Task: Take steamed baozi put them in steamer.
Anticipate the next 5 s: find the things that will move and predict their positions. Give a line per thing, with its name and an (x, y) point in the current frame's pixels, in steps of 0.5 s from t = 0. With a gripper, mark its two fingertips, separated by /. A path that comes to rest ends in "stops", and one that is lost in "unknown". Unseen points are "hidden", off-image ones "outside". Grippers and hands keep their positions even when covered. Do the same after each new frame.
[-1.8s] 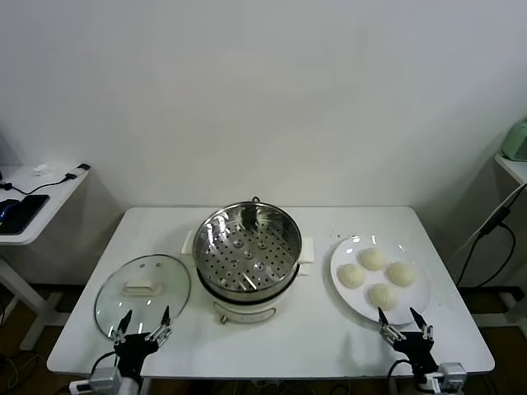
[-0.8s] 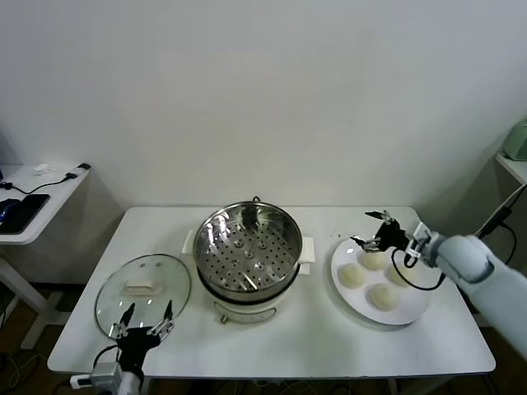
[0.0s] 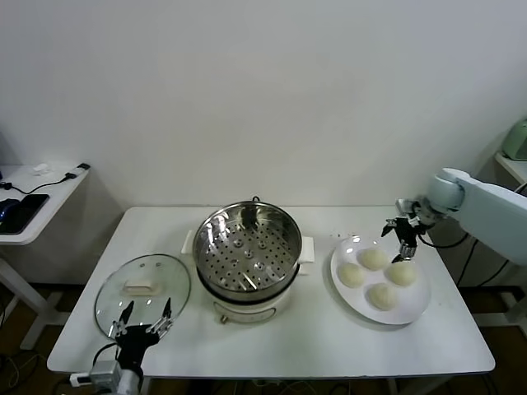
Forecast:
white steamed baozi: (373, 259) (373, 259) (371, 250) (368, 241) (315, 206) (268, 220) (253, 231) (249, 232) stops
robot's left gripper: (131, 301)/(167, 298) (133, 305)/(168, 301) (136, 307)/(171, 303) (138, 305)/(173, 302) (139, 302)/(174, 299) (140, 301)/(176, 299) (142, 299)/(177, 297) (140, 298)/(176, 295) (140, 297)/(176, 294) (136, 296)/(173, 293) (135, 302)/(172, 298)
robot's right gripper: (386, 239)/(395, 265) (376, 245)/(382, 270) (375, 249)/(378, 269) (364, 220)/(369, 240) (292, 191)/(309, 210) (252, 222)/(276, 230) (245, 229)/(268, 234) (238, 223)/(267, 231) (289, 190)/(316, 207) (361, 223)/(376, 250) (364, 253)/(371, 281)

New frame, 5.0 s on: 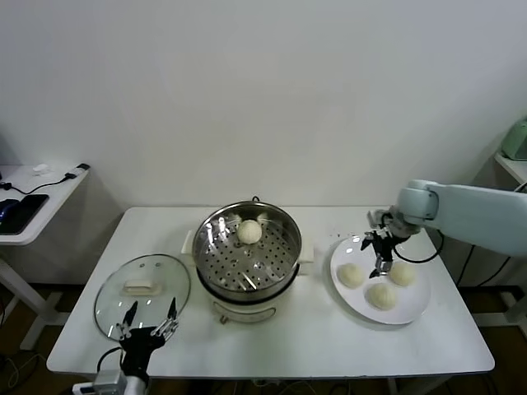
white steamed baozi: (351, 276) (351, 276) (350, 274) (349, 234) (294, 234) (239, 235) (222, 246) (219, 251) stops
robot's right gripper: (364, 253)/(371, 281) (355, 262)/(359, 288) (354, 264)/(356, 283) (346, 216)/(350, 236) (274, 194)/(277, 216) (233, 223)/(235, 245) (224, 238)/(226, 259) (230, 230)/(234, 258) (313, 204)/(321, 232) (391, 250)/(401, 280) (393, 274)/(400, 304)

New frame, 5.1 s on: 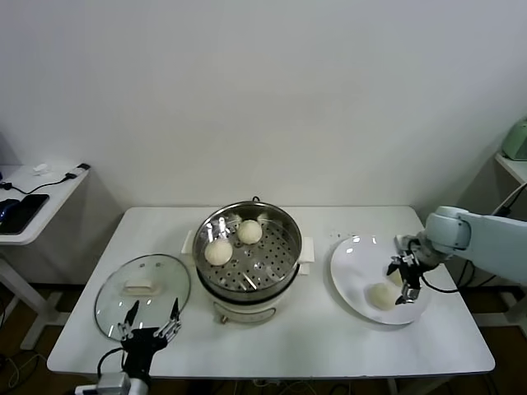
white steamed baozi: (382, 296) (382, 295) (382, 292) (371, 284) (318, 254) (272, 235) (254, 260) (244, 275) stops
robot's right gripper: (391, 277)/(398, 307) (385, 282)/(390, 311) (385, 284)/(390, 307) (381, 268)/(388, 291) (329, 196)/(343, 218) (257, 236)/(285, 247) (241, 267)/(268, 271) (231, 273)/(264, 277) (253, 237)/(286, 248) (362, 203)/(384, 228) (407, 241)/(420, 268)

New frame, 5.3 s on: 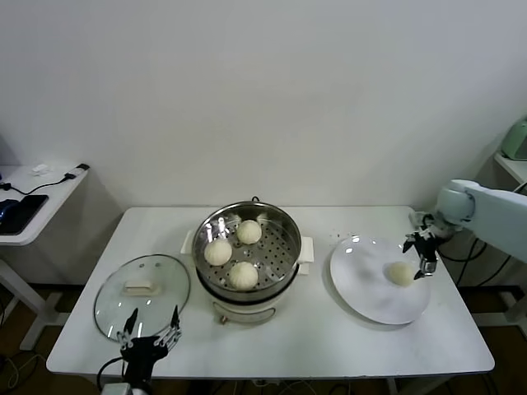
white steamed baozi: (401, 273) (399, 273) (400, 271) (382, 239) (328, 232) (280, 236) (276, 251) stops
robot's left gripper: (136, 308)/(174, 305) (137, 309)/(175, 306) (139, 309)/(177, 306) (144, 306)/(182, 304) (150, 301)/(188, 299) (150, 301)/(187, 299) (151, 303)/(187, 301) (148, 304)/(185, 302) (139, 297)/(177, 294) (134, 293)/(172, 291) (130, 295)/(168, 294)
robot's right gripper: (408, 254)/(418, 281) (401, 261)/(409, 287) (403, 264)/(409, 283) (389, 238)/(395, 257) (324, 207)/(330, 228) (283, 229)/(287, 250) (281, 243)/(284, 263) (275, 234)/(280, 261) (287, 174)/(281, 201) (340, 155)/(320, 176) (382, 202)/(355, 213)

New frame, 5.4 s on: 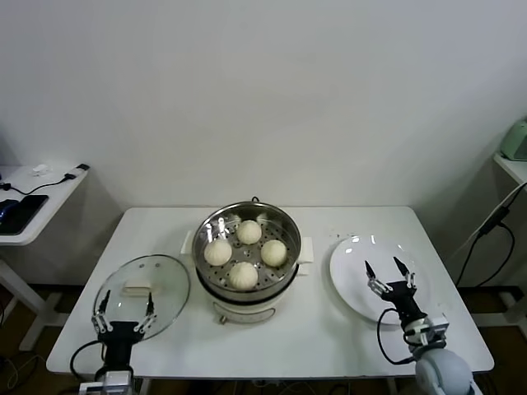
glass lid with white handle: (142, 297) (142, 297) (142, 297) (142, 297) (141, 298) (132, 286) (118, 267) (157, 248) (213, 240) (248, 238) (247, 242)
robot's left gripper: (112, 292)/(152, 293) (113, 286)/(139, 299) (125, 282)/(137, 299) (128, 269)/(137, 286) (131, 270)/(136, 281) (130, 274)/(131, 276) (107, 252)/(108, 254) (129, 219)/(131, 221) (198, 212)/(199, 214) (241, 209)/(241, 211) (242, 216)/(242, 218)
robot's right gripper: (397, 256)/(368, 260) (401, 270)/(371, 270) (404, 275)/(373, 275) (404, 278)/(373, 278) (400, 280)/(369, 280) (399, 278)/(369, 279) (401, 276)/(369, 276) (400, 276)/(368, 278) (402, 281)/(369, 282) (407, 286)/(374, 286) (411, 284)/(378, 284)

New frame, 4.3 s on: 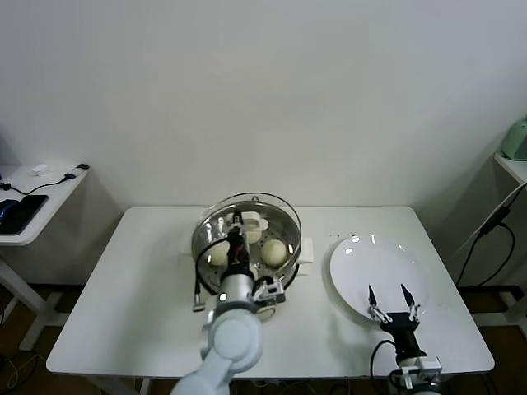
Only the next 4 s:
robot's left gripper: (229, 209)/(230, 211) (244, 212)/(245, 214) (239, 219)/(240, 221) (238, 220)/(239, 222) (236, 214)/(239, 227) (237, 210)/(254, 234) (158, 221)/(197, 230) (113, 260)/(151, 258) (112, 279)/(148, 276)

